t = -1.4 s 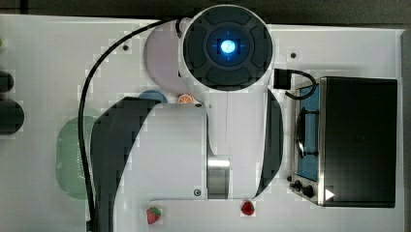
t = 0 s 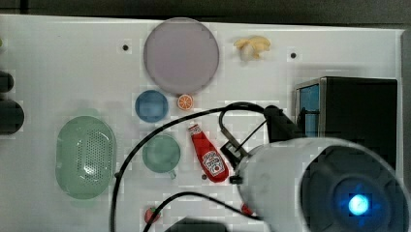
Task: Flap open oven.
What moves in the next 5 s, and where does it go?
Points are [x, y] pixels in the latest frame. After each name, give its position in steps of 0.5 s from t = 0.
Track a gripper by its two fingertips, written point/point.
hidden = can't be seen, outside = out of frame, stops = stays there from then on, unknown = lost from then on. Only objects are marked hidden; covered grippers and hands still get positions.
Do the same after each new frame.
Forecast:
blue toaster oven door with black handle: [308, 133] [308, 133] [308, 133] [308, 133] [308, 133] hidden hidden hidden [272, 130] stops
gripper: [252, 177]/[241, 166] [298, 158]/[287, 151] [330, 136]/[318, 133] [324, 137]/[313, 136] [320, 139]/[310, 138] [320, 136]/[309, 136] [301, 129]/[290, 129] [262, 130]/[254, 131] [249, 137]/[242, 139] [248, 132]/[243, 134] [238, 125]/[231, 125]

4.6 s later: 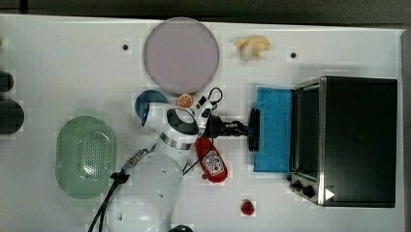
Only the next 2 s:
gripper: [248, 132]/[243, 133] [236, 123]/[229, 122] [215, 99]/[206, 94] [231, 99]/[223, 91] [232, 118]/[223, 108]

